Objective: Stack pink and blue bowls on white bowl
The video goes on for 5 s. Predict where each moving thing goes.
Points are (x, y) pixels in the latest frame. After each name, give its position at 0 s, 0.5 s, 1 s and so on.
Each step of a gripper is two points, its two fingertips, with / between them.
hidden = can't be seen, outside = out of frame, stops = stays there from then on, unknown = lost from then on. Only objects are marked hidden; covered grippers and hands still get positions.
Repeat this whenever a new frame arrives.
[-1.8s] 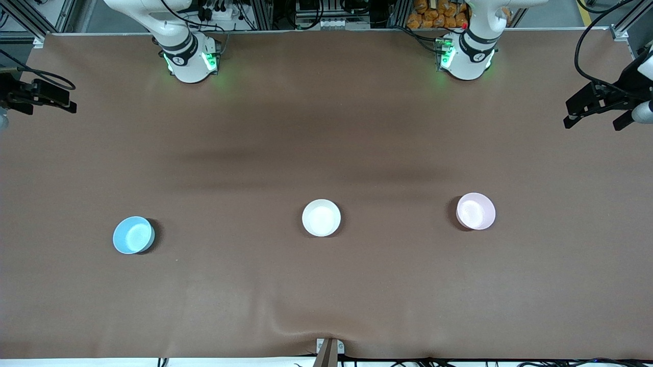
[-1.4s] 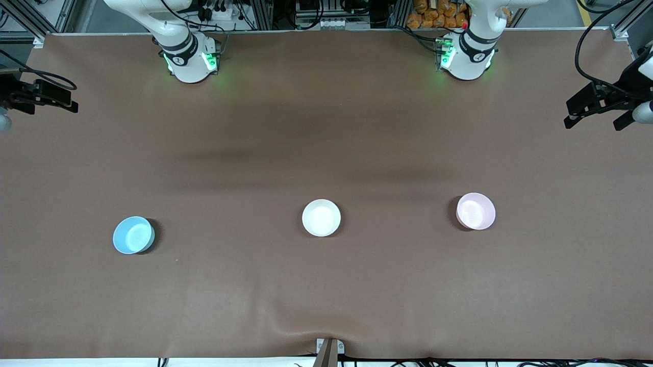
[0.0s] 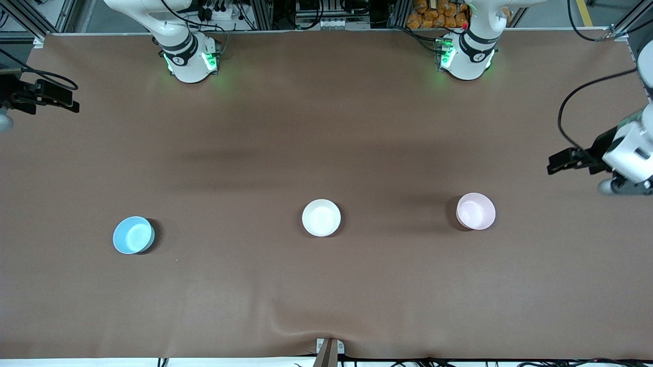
pink bowl: (475, 211) (475, 211) (475, 211) (475, 211) (475, 211) (475, 211) (470, 216) (439, 222) (384, 216) (347, 215) (330, 215)
robot's left gripper: (549, 172)/(588, 171) (531, 201)/(564, 199) (508, 206)/(538, 205) (494, 212)/(519, 212) (487, 217)/(506, 217) (487, 217)/(498, 217) (491, 218)/(492, 218) (459, 223)/(460, 223) (399, 214)/(400, 214) (360, 212)/(361, 211) (340, 211)/(341, 211)
robot's right gripper: (37, 110)/(77, 108) (41, 112)/(81, 110) (53, 121)/(91, 118) (66, 131)/(103, 128) (66, 132)/(103, 129) (64, 139)/(101, 136) (60, 142)/(97, 140) (57, 139)/(94, 138) (57, 146)/(93, 144) (53, 145)/(89, 144) (50, 142)/(85, 142)

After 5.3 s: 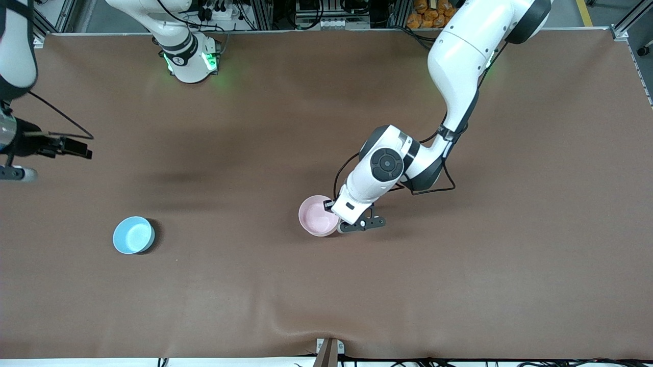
blue bowl: (134, 236) (134, 236) (134, 236) (134, 236) (138, 235) (145, 235) (183, 231) (241, 226) (292, 213) (319, 211) (325, 212)
robot's left gripper: (336, 212)/(337, 212) (337, 218)/(338, 217) (338, 218)/(339, 218) (339, 214)/(339, 214) (339, 213)/(340, 213) (339, 212)/(340, 212) (331, 217)/(349, 215) (355, 227)/(385, 222) (426, 225)/(461, 221) (482, 216)/(521, 215) (522, 155)/(565, 153)
robot's right gripper: (56, 155)/(90, 156) (42, 168)/(75, 172) (58, 204)/(88, 209) (91, 227)/(117, 232) (103, 224)/(127, 230) (127, 228)/(135, 230) (143, 237)/(144, 237) (215, 228)/(216, 228) (279, 206)/(279, 206) (309, 204)/(310, 204) (311, 203)/(312, 204)

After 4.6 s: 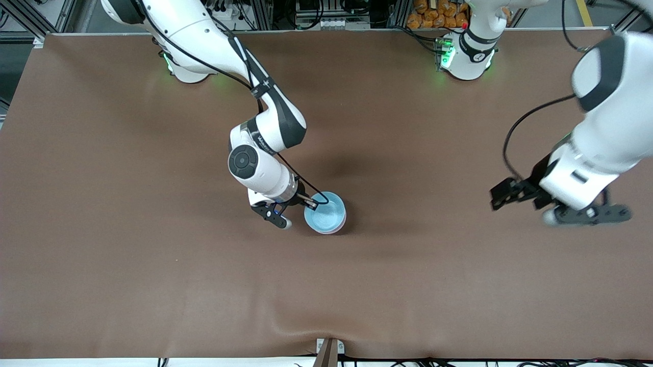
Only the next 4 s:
robot's left gripper: (495, 207)/(534, 205) (527, 137)/(572, 135) (539, 112)/(584, 110) (578, 116)/(625, 116) (574, 118)/(621, 118) (568, 123)/(613, 123) stops
robot's right gripper: (310, 204)/(311, 204) (311, 203)/(312, 204) (287, 211)/(305, 222) (228, 212)/(253, 223) (161, 202)/(188, 209) (104, 187)/(131, 192) (80, 168)/(112, 170) (56, 133)/(93, 135) (49, 129)/(87, 131)

